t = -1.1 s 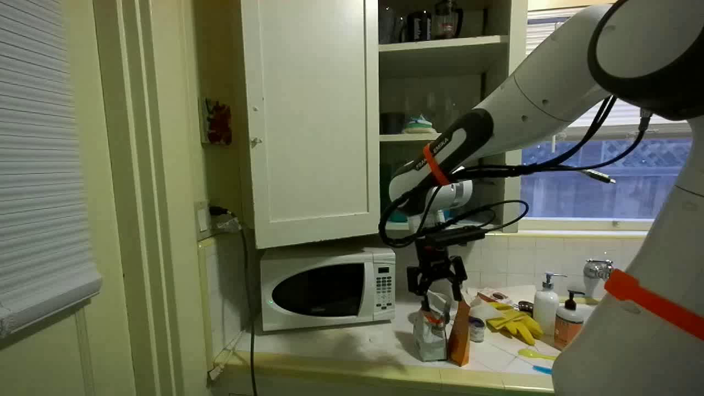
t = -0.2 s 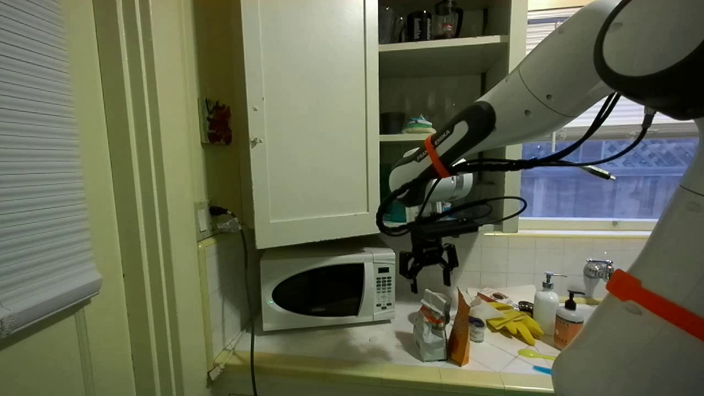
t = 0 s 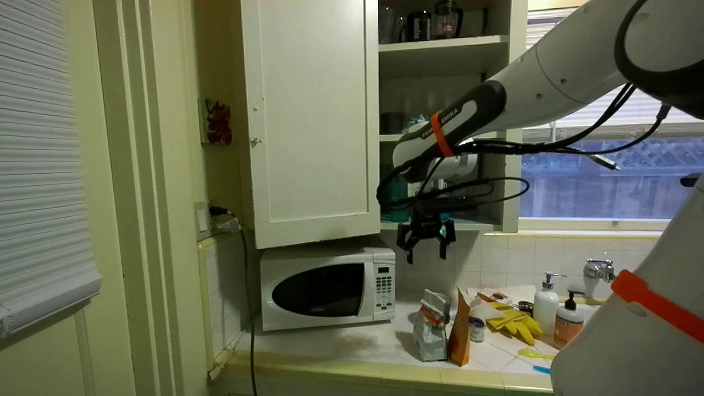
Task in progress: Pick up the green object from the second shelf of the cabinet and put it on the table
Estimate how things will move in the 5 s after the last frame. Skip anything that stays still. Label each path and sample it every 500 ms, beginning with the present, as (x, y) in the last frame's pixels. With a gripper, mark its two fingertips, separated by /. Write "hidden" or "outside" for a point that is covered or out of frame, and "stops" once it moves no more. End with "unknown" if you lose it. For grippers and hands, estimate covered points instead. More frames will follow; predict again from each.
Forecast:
gripper: (442, 258)/(412, 263) (455, 180)/(426, 186) (455, 164)/(424, 168) (469, 121)/(437, 119) (468, 121)/(439, 115) (472, 127)/(450, 114) (479, 122)/(462, 106) (483, 125)/(467, 110) (475, 130)/(463, 119) (467, 127)/(462, 122) (461, 118)/(461, 118)

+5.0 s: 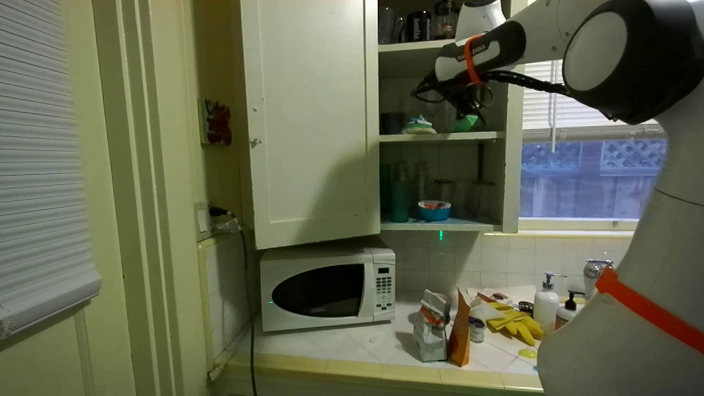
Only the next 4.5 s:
green packet: (466, 123) (453, 139) (445, 171) (434, 206) (423, 242) (415, 263) (409, 274) (398, 285) (373, 345) (373, 345)
gripper: (461, 118)/(461, 118) (453, 121)/(453, 120) (450, 174)/(450, 174) (454, 189)/(454, 189) (433, 220)/(432, 219) (414, 265)/(413, 265) (416, 265)/(415, 265) (397, 274)/(396, 274) (405, 275)/(389, 275) (408, 255)/(378, 251)

